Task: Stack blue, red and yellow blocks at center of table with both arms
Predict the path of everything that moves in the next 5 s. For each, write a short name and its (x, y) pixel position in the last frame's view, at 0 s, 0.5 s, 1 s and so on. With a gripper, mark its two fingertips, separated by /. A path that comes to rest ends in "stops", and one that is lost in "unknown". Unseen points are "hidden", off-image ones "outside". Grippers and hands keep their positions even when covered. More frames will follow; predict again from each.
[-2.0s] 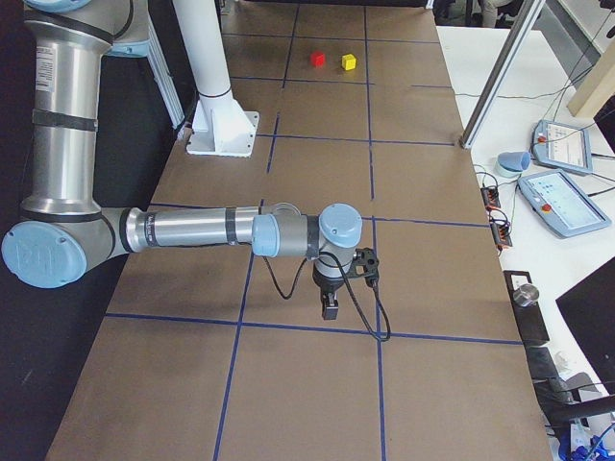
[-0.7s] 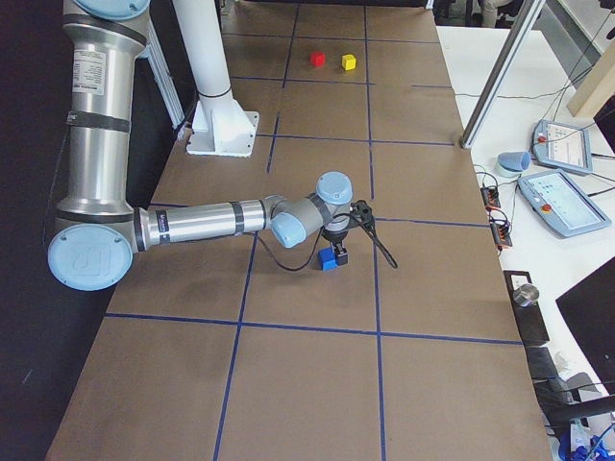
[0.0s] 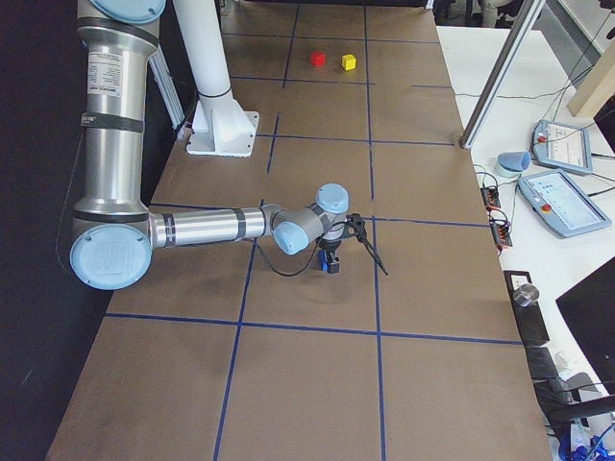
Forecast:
blue block: (328, 258) (331, 250) (335, 242) (338, 207) (341, 158) (334, 143) (330, 134) stops
robot's left gripper: (327, 2)/(327, 9) (327, 2)/(326, 9) (328, 2)/(327, 9) (328, 1)/(327, 8) (328, 2)/(327, 9) (328, 2)/(327, 9) (327, 2)/(327, 9) (328, 2)/(327, 9) (329, 4)/(328, 11) (340, 2)/(337, 9) (348, 1)/(345, 8)
robot's right gripper: (324, 247)/(331, 270) (324, 249)/(331, 270) (331, 244)/(336, 257) (343, 193)/(344, 205) (343, 141)/(342, 151) (337, 131)/(335, 139) (332, 131)/(331, 140) (340, 120)/(338, 136) (365, 129)/(366, 145) (385, 179)/(395, 200) (358, 264)/(373, 292)

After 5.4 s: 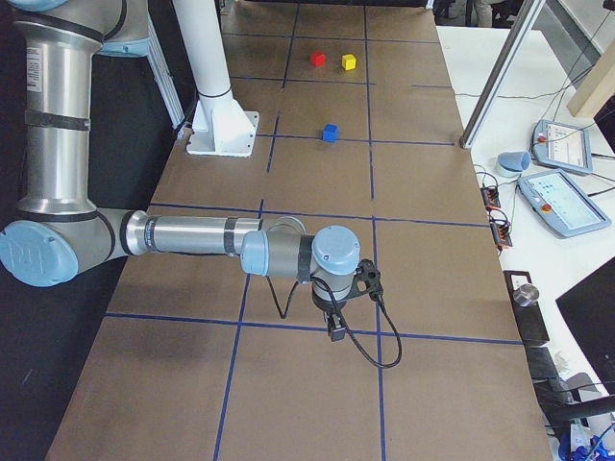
robot's left gripper: (351, 5)/(346, 12) (348, 29)/(345, 37) (342, 48)/(339, 56) (337, 54)/(334, 61) (324, 60)/(318, 67) (325, 59)/(316, 66) (325, 59)/(315, 66) (323, 61)/(313, 68) (319, 65)/(310, 71) (318, 67)/(313, 71) (325, 73)/(323, 77)

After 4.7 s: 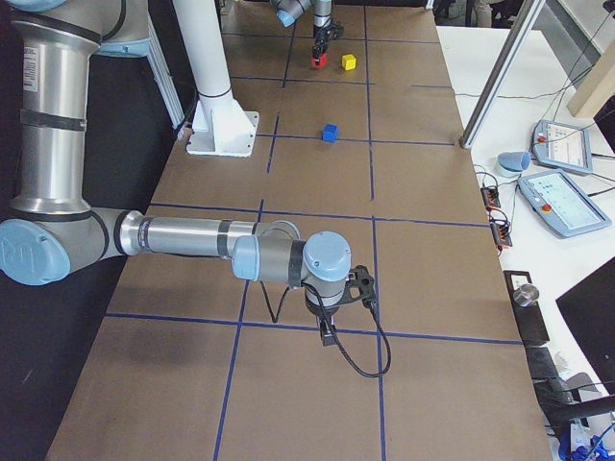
red block: (319, 60) (330, 70) (329, 90) (326, 109) (326, 118) (328, 122) stops
robot's left gripper: (319, 68)/(315, 72) (330, 78)/(329, 83) (328, 96)/(328, 103) (330, 116)/(330, 124) (327, 123)/(325, 131) (329, 125)/(328, 133) (332, 125)/(330, 133) (335, 125)/(334, 133) (335, 126)/(333, 133) (335, 124)/(333, 134) (340, 115)/(338, 127)

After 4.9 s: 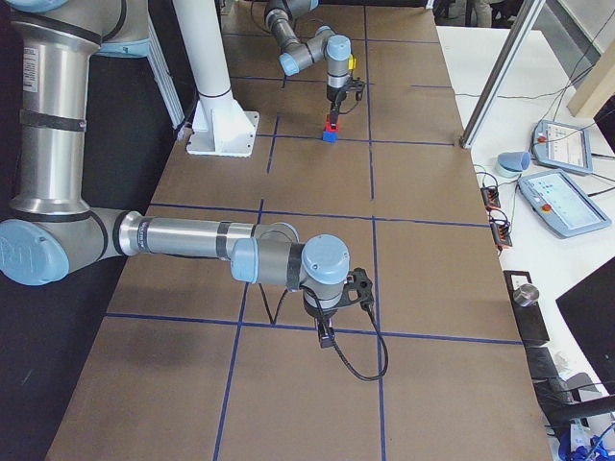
yellow block: (349, 61) (349, 61) (349, 61) (349, 61) (349, 61) (349, 61) (349, 61) (349, 61) (350, 64) (352, 75) (351, 86)
robot's left gripper: (337, 119)/(334, 132) (344, 94)/(344, 104) (348, 61)/(349, 71) (341, 46)/(344, 56) (340, 51)/(344, 60) (343, 56)/(348, 64) (345, 59)/(350, 68) (344, 65)/(349, 73) (344, 70)/(347, 75) (348, 76)/(350, 81) (352, 89)/(353, 96)

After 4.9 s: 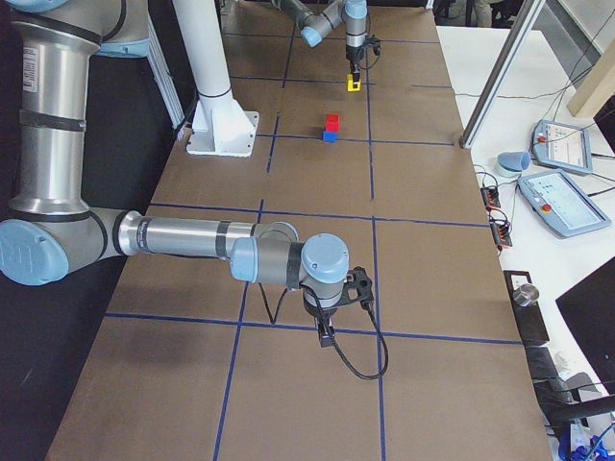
yellow block: (354, 83) (346, 94) (338, 105) (333, 113) stops
robot's left gripper: (352, 87)/(354, 92) (347, 97)/(348, 103) (335, 110)/(334, 117) (335, 115)/(334, 123) (335, 116)/(334, 124) (335, 115)/(335, 123) (336, 115)/(335, 123) (336, 109)/(335, 122) (344, 85)/(343, 97) (353, 49)/(348, 60) (354, 12)/(348, 20)

